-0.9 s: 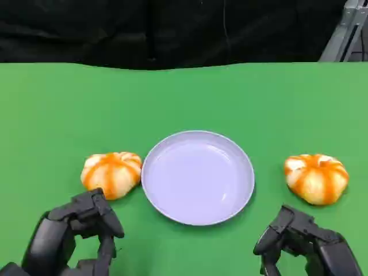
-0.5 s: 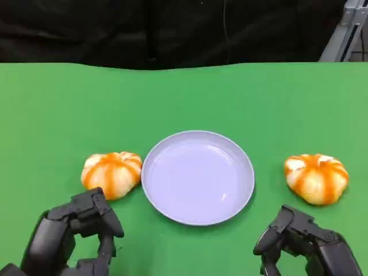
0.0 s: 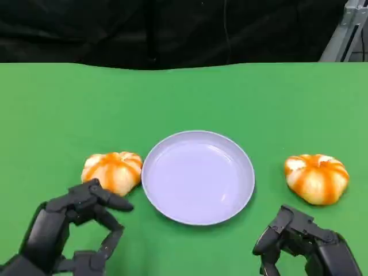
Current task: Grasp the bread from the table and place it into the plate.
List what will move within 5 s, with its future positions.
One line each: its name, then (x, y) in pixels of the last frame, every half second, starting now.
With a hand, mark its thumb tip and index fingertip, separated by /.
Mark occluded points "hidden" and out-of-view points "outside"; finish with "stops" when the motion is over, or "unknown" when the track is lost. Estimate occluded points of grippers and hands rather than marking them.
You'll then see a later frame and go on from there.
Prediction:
orange-striped bread roll: (112, 175) (112, 175) (111, 172) (110, 169) (109, 166) (110, 168) (111, 169) stops
left robot hand: (120, 228)/(132, 208) (136, 229)/(131, 159) (133, 219)/(129, 159) (130, 209)/(126, 160) (128, 201)/(125, 161) (130, 203)/(126, 162) (135, 205)/(131, 160) (143, 205)/(140, 151) (141, 205)/(139, 150) (141, 206)/(138, 152) (134, 203)/(131, 153)

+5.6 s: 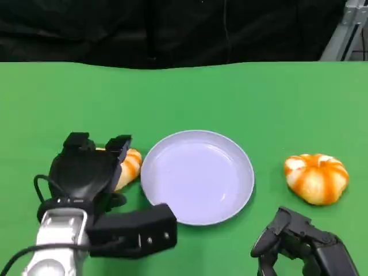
orange-striped bread roll: (112, 171) (112, 171) (112, 167) (112, 168) (113, 153) (147, 141) (192, 154) (192, 171) (192, 187) (194, 193) (197, 193)
left robot hand: (125, 199)/(123, 155) (117, 201)/(116, 164) (108, 184)/(116, 162) (113, 189)/(119, 165) (110, 182)/(117, 162) (131, 175)/(148, 153) (175, 178)/(190, 157) (173, 184)/(186, 152) (171, 190)/(182, 148) (148, 214)/(157, 178) (109, 250)/(118, 231)
right robot hand: (267, 256)/(253, 255) (267, 261)/(253, 260) (268, 263)/(254, 262) (266, 263)/(252, 262) (267, 262)/(252, 260) (265, 261)/(250, 260) (265, 263)/(250, 261) (265, 262)/(250, 261) (265, 261)/(251, 260) (267, 262)/(252, 261) (268, 264)/(254, 263)

